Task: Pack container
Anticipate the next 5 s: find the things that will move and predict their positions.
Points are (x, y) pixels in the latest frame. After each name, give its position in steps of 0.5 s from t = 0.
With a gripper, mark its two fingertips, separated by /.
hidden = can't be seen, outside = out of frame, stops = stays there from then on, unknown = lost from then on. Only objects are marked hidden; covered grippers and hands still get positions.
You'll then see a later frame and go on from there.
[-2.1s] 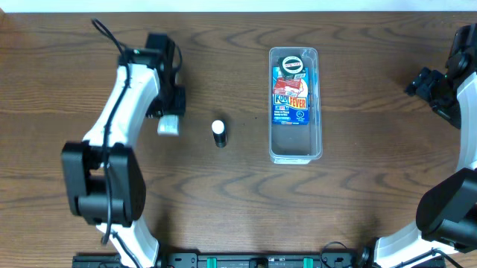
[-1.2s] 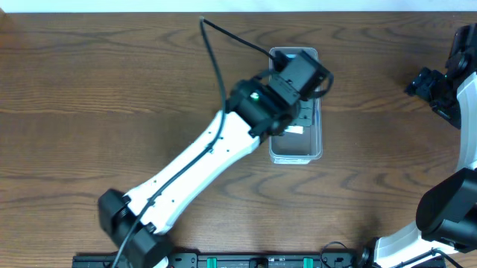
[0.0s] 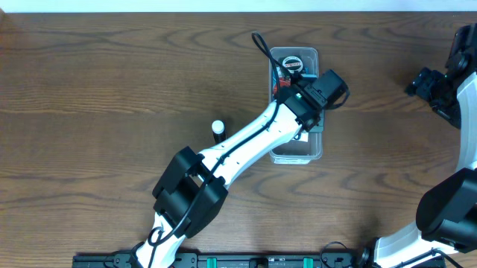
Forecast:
white and green box: (300, 124) (301, 130) (299, 134) stops
robot's left gripper: (301, 118)/(317, 120) (297, 129)/(313, 130) (297, 131)/(318, 132) (297, 129)/(321, 132) (231, 92)/(270, 94) (184, 97)/(225, 96) (190, 114)/(228, 114) (196, 126)/(231, 127) (205, 127)/(240, 128) (205, 136)/(238, 136) (211, 136)/(232, 136)

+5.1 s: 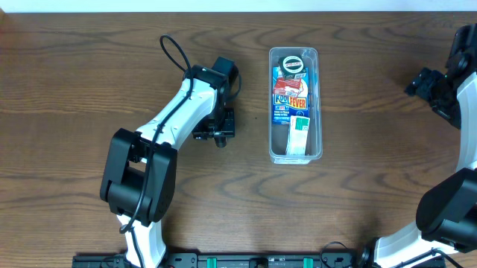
dark bottle with white cap: (219, 133) (217, 133) (217, 129) (218, 124) hidden hidden hidden (282, 130) (282, 133) stops
robot's left gripper: (212, 136)/(231, 136) (216, 135)/(227, 135) (216, 136)/(226, 136) (229, 115)/(241, 115) (289, 128)/(302, 130) (291, 124)/(303, 126) (288, 120)/(299, 121) (284, 129)/(295, 130) (281, 129)/(296, 131) (282, 124)/(303, 127) (254, 101)/(299, 112)

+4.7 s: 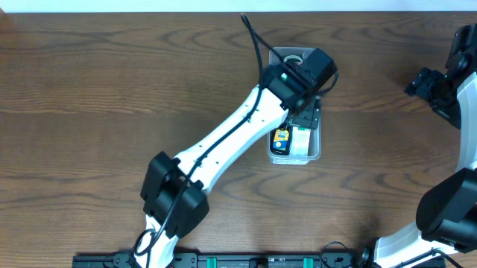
robot's left gripper: (281, 110)/(315, 118) (204, 118)/(254, 130) (162, 162)/(214, 173) (133, 192)/(182, 201) (182, 161)/(225, 181) (161, 151)/(201, 156) (133, 158)/(171, 153) (130, 153)/(167, 149) (116, 157)/(153, 149) stops

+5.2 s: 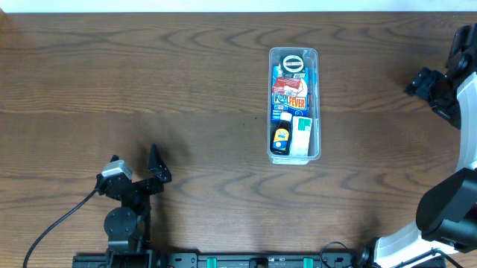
robot's right gripper: (416, 94)/(450, 118) (417, 91)/(451, 115) (426, 73)/(472, 101) (445, 97)/outside (391, 116)/(429, 129) (373, 136)/(408, 144) (359, 146)/(396, 152) stops

